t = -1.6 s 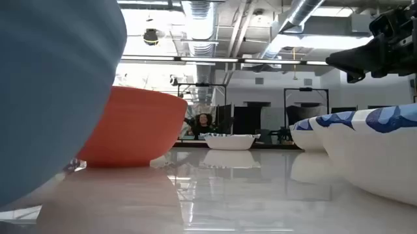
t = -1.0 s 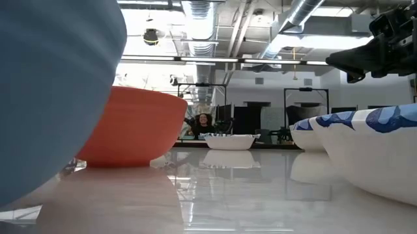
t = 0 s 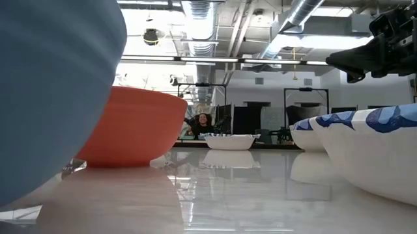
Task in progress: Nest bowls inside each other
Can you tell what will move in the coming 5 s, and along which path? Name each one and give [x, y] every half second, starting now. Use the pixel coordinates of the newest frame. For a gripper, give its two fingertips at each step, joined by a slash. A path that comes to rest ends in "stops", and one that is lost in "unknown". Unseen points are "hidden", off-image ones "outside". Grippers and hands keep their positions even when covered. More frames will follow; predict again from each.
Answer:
robot's left gripper: [84, 53]/[84, 53] [86, 54]/[86, 54] [100, 43]/[98, 40] [105, 25]/[99, 10] [105, 32]/[105, 21] [111, 27]/[111, 17] [117, 44]/[117, 36] [123, 42]/[118, 34] [119, 40]/[113, 31] stops
robot's right gripper: [329, 62]/[325, 65] [329, 60]/[325, 63] [329, 52]/[324, 58] [333, 2]/[329, 9] [322, 1]/[318, 13] [295, 26]/[299, 32] [276, 33]/[281, 40] [284, 26]/[273, 41] [290, 78]/[279, 93] [336, 90]/[314, 113] [347, 106]/[323, 126]

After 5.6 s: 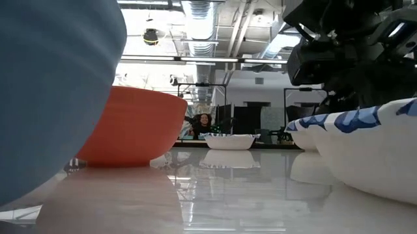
blue-patterned paper bowl: [377, 150] [349, 151] [263, 131] [211, 82] [142, 31] hidden hidden hidden hidden hidden hidden
robot's left gripper: [119, 43]/[113, 35] [122, 46]/[119, 41] [123, 54]/[124, 51] [105, 51]/[113, 54] [95, 33]/[104, 37] [100, 20]/[108, 21] [100, 15]/[108, 15] [100, 16]/[108, 16] [102, 17]/[109, 18] [103, 20]/[109, 20] [102, 22]/[108, 22]
robot's right gripper: [383, 149]/[356, 162] [337, 146]/[337, 146] [272, 116]/[272, 116] [233, 81]/[233, 81] [174, 44]/[174, 44] [106, 24]/[106, 24] [98, 30]/[98, 30] [74, 48]/[74, 49] [53, 60]/[53, 60] [59, 65]/[60, 65] [66, 74]/[66, 75]

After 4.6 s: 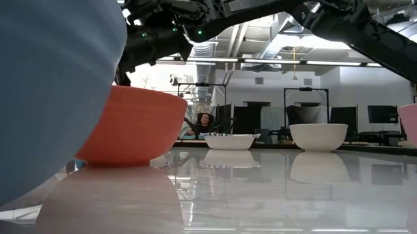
robot's left gripper: [102, 20]/[109, 21] [102, 23]/[108, 23] [103, 24]/[109, 24] [102, 24]/[109, 23] [104, 24]/[110, 22] [104, 30]/[109, 28] [111, 52]/[115, 51] [126, 96]/[126, 99] [125, 105]/[125, 109] [127, 108]/[124, 112] [126, 120]/[122, 124]
robot's right gripper: [60, 65]/[60, 66] [66, 75]/[66, 76] [62, 63]/[62, 63] [59, 73]/[59, 73] [59, 77]/[62, 84] [65, 51]/[72, 69] [157, 93]/[160, 94] [229, 50]/[223, 55] outside/[291, 10] [326, 17]/[316, 28] [319, 43]/[310, 48]

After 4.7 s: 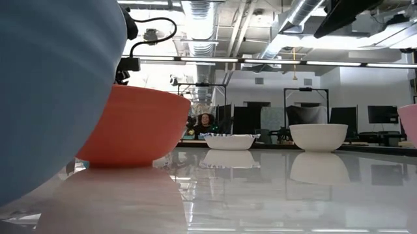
white paper bowl: hidden hidden hidden hidden [142, 93] [131, 70] [120, 53] [113, 60] [114, 60] [120, 63] [126, 66]
robot's left gripper: [126, 108]/[124, 112] [126, 128]/[123, 134] [124, 135]/[123, 137] [125, 133]/[125, 133] [130, 103]/[130, 103] [115, 35]/[115, 35] [60, 32]/[60, 32] [53, 38]/[53, 38] [54, 39]/[54, 39] [64, 37]/[64, 37] [79, 4]/outside
robot's right gripper: [325, 27]/[315, 36] [315, 48]/[306, 53] [312, 42]/[303, 49] [310, 28]/[300, 39] [304, 17]/[293, 29] outside outside outside [103, 11]/[101, 13] [107, 28]/[107, 28] [112, 37]/[112, 37]

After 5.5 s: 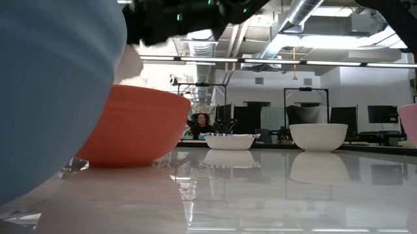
robot's left gripper: outside outside outside outside outside outside outside outside outside [156, 23]/[153, 18] [155, 46]/[152, 41]
robot's right gripper: [81, 28]/[81, 28] outside outside outside outside outside outside [121, 49]/[121, 49] [234, 20]/[234, 20] [256, 61]/[255, 61] [227, 109]/[227, 102]

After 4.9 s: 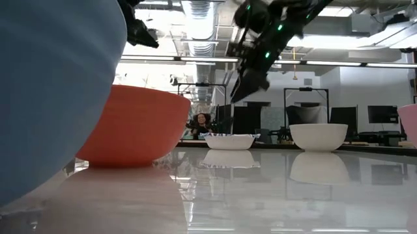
blue-patterned paper bowl: [229, 142] [229, 140] [229, 137] [226, 121] [205, 85] [207, 70] [198, 60] [193, 52] [190, 45] stops
robot's left gripper: [156, 42]/[153, 37] [155, 55]/[151, 51] [154, 55]/[151, 50] [157, 44]/[153, 37] [153, 32]/[143, 25] [150, 16]/[139, 17] [150, 9]/[137, 14] [157, 41]/[143, 49] [153, 45]/[147, 48] [151, 46]/[150, 46] [153, 50]/[153, 50]
robot's right gripper: [230, 101]/[230, 94] [232, 138]/[231, 130] [233, 139]/[234, 134] [225, 129]/[225, 129] [209, 82]/[209, 82] [224, 78]/[224, 77] [222, 67]/[222, 67] [215, 56]/[215, 55] [219, 50]/[219, 50] [218, 49]/[215, 47] [213, 55]/[207, 50]

